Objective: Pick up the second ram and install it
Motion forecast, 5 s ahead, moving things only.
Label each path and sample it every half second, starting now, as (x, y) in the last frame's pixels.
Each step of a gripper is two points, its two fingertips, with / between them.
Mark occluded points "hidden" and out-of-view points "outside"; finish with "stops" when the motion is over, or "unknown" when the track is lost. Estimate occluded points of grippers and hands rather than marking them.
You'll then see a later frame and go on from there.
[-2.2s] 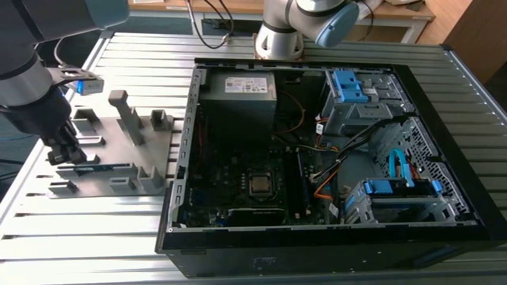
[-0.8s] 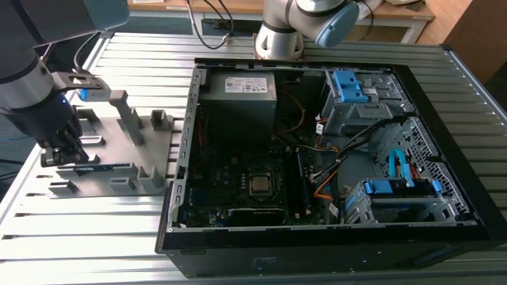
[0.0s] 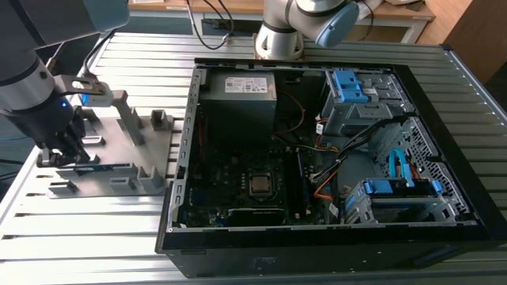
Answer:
gripper: (82, 161)/(82, 161) (82, 161)/(82, 161) (83, 162)/(83, 163) (83, 162)/(83, 162) (83, 161)/(82, 164) (84, 159)/(81, 166) (85, 158)/(81, 167) (88, 159)/(84, 169) (90, 161)/(87, 171) (96, 163)/(94, 173) (98, 164)/(95, 174)

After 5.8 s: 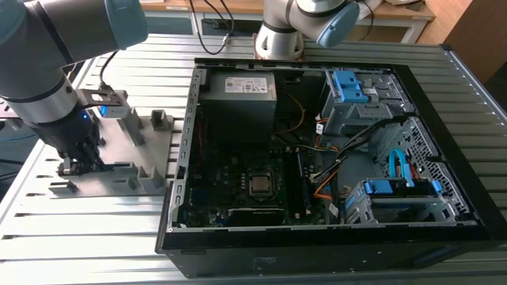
RAM stick: (95, 169) (95, 169) (95, 169) (95, 169) (94, 168) (94, 167) (93, 166) (92, 164) (90, 163) (89, 161) (87, 158)
gripper: (98, 165)/(95, 173) (97, 168)/(96, 170) (97, 168)/(96, 170) (97, 168)/(96, 170) (97, 168)/(96, 170) (96, 167)/(95, 168) (95, 165)/(94, 167) (94, 164)/(93, 166) (92, 162)/(92, 164) (90, 160)/(90, 162) (89, 158)/(88, 159)

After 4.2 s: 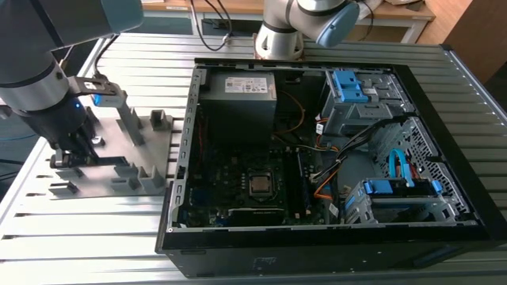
RAM stick: (90, 162) (88, 160) (87, 157) (85, 155) (83, 153) (82, 151) (80, 149) (78, 146) (76, 144) (75, 142) (73, 140)
gripper: (92, 161)/(91, 163) (90, 159)/(89, 161) (88, 157)/(87, 159) (86, 155)/(86, 156) (85, 153)/(84, 154) (83, 150)/(82, 152) (81, 148)/(81, 150) (79, 146)/(79, 148) (77, 143)/(77, 145) (75, 141)/(75, 143) (73, 138)/(73, 140)

